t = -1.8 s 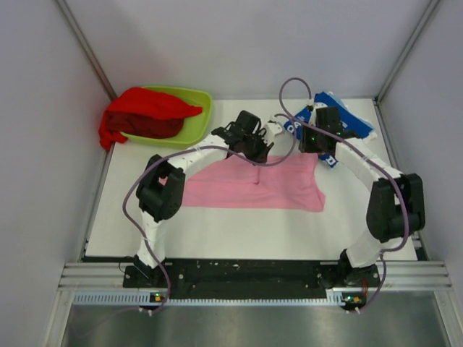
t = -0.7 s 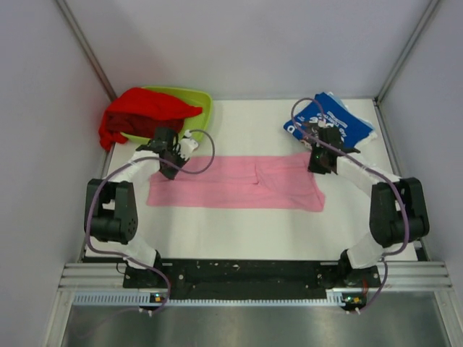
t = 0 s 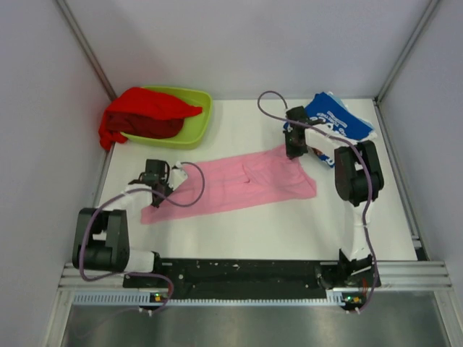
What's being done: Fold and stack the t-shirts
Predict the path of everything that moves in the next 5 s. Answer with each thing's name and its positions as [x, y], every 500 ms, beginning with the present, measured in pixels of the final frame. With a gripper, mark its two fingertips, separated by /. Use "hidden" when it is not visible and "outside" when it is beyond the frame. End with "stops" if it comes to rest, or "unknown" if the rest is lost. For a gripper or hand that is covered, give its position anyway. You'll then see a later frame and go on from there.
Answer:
pink t-shirt: [235, 184] [219, 187] [219, 187] [221, 184] [228, 186] [231, 187] [231, 187] [231, 187] [239, 172] [242, 163] [242, 162]
robot's left gripper: [153, 199]/[156, 202] [163, 220]/[167, 227] [147, 205]/[152, 209] [158, 217]/[162, 224] [169, 230]/[170, 238] [181, 227]/[177, 241] [180, 236]/[173, 252] [175, 241]/[175, 241] [192, 196]/[192, 196] [211, 161]/[211, 161] [215, 158]/[215, 158]
robot's right gripper: [290, 158]/[291, 158] [265, 132]/[268, 132] [291, 152]/[292, 151] [284, 142]/[285, 141] [278, 133]/[285, 128] [240, 218]/[237, 198] [232, 267]/[221, 253] [222, 263]/[222, 263] [237, 217]/[237, 216] [257, 176]/[257, 176] [262, 173]/[262, 172]

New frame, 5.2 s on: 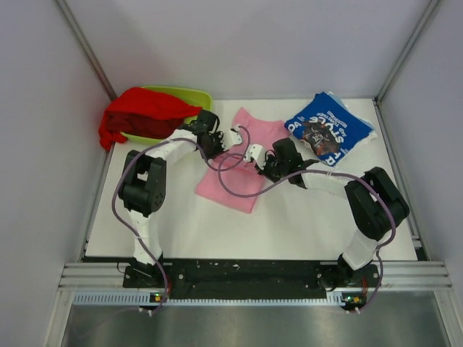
pink t-shirt: [242, 162] [242, 162] [242, 162] [242, 162] [243, 162] [244, 168] [244, 176] [243, 172] [242, 169] stops
robot's left gripper: [215, 158]/[215, 158] [214, 130]/[219, 136] [206, 176]/[205, 189] [203, 183]/[201, 196] [201, 190]/[201, 190] [199, 199]/[199, 199] [206, 178]/[206, 178] [222, 141]/[222, 141] [224, 145]/[224, 145] [221, 145]/[221, 145] [217, 143]/[217, 143]
robot's right gripper: [263, 173]/[263, 172] [271, 156]/[277, 149] [246, 216]/[245, 201] [247, 213]/[246, 208] [247, 211]/[247, 210] [256, 208]/[256, 208] [271, 190]/[272, 190] [290, 163]/[291, 163] [262, 154]/[270, 145] [263, 164]/[268, 153] [256, 164]/[260, 155]

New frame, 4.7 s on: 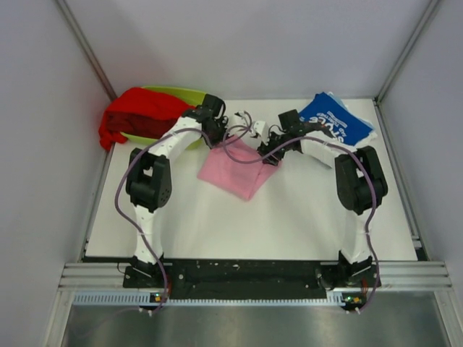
pink t-shirt: [239, 167] [240, 168] [242, 168] [242, 168] [242, 168] [243, 168] [247, 166] [253, 163] [259, 159] stops
robot's left gripper: [218, 145]/[218, 145] [224, 145]/[224, 145] [229, 146]/[229, 146] [229, 146]/[229, 146] [229, 146]/[229, 146] [228, 145]/[228, 145] [235, 136]/[235, 136] [247, 134]/[247, 134] [243, 113]/[249, 127] [232, 127]/[237, 135] [229, 155]/[234, 161]
robot's right gripper: [262, 163]/[266, 151] [253, 166]/[259, 159] [263, 148]/[270, 149] [262, 161]/[268, 163] [262, 161]/[265, 162] [266, 163]/[266, 163] [280, 157]/[280, 157] [293, 158]/[293, 158] [297, 156]/[299, 157] [292, 150]/[297, 151] [268, 173]/[271, 173]

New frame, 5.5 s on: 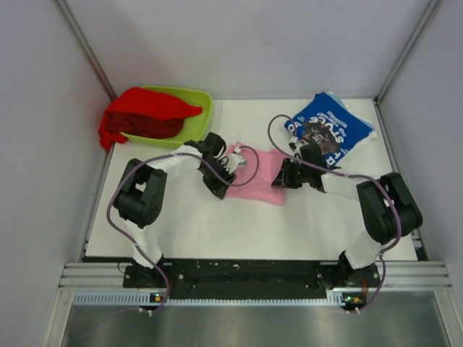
pink t-shirt: [255, 174] [257, 178] [257, 176] [256, 175] [255, 174] [254, 173] [252, 171] [251, 170] [260, 163] [269, 146] [281, 123]
robot's left gripper: [219, 192]/[224, 198] [233, 166]/[235, 168] [241, 156]/[242, 157] [228, 148]/[233, 150] [220, 151]/[236, 155] [228, 154]/[242, 156] [238, 156]/[238, 156] [236, 156]/[236, 156] [214, 149]/[227, 150] [202, 136]/[216, 140] [203, 140]/[216, 144]
robot's right gripper: [272, 184]/[275, 185] [280, 158]/[281, 158] [278, 157]/[278, 157] [277, 152]/[292, 154] [275, 173]/[290, 178] [270, 158]/[283, 163] [265, 153]/[276, 159] [266, 158]/[266, 158] [275, 149]/[275, 149] [280, 124]/[281, 124] [287, 102]/[287, 102]

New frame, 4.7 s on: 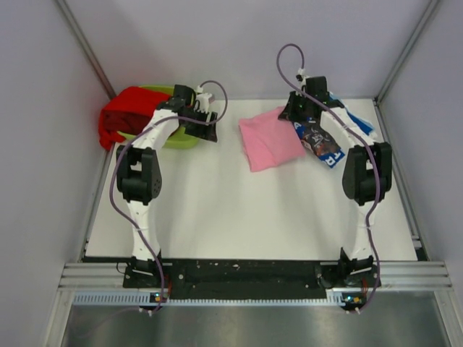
pink t-shirt: [271, 139] [286, 116] [314, 111] [320, 123] [325, 128] [328, 131] [328, 131] [328, 131] [328, 131] [324, 129] [319, 126]
robot's left gripper: [203, 137]/[216, 140] [203, 141]/[216, 145] [203, 141]/[216, 145] [203, 141]/[216, 145] [203, 142]/[216, 146] [204, 142]/[217, 146] [202, 143]/[215, 148] stops
robot's right gripper: [280, 118]/[280, 118] [298, 96]/[299, 97] [335, 95]/[335, 96] [351, 126]/[352, 126] [357, 127]/[358, 127] [378, 131]/[388, 140] [322, 82]/[334, 82] [323, 102]/[332, 102] [324, 100]/[331, 100] [325, 98]/[325, 98] [311, 87]/[311, 87]

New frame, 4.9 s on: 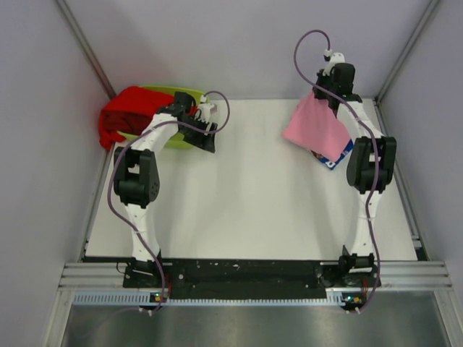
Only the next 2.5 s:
robot's left gripper: [202, 146]/[214, 151] [202, 147]/[214, 152] [200, 145]/[213, 152] [172, 147]/[191, 155] [163, 169]/[185, 174] [164, 169]/[186, 174]
robot's right gripper: [313, 89]/[313, 89] [304, 88]/[310, 88] [299, 81]/[321, 78] [310, 130]/[335, 126] [320, 166]/[345, 166] [318, 169]/[343, 169]

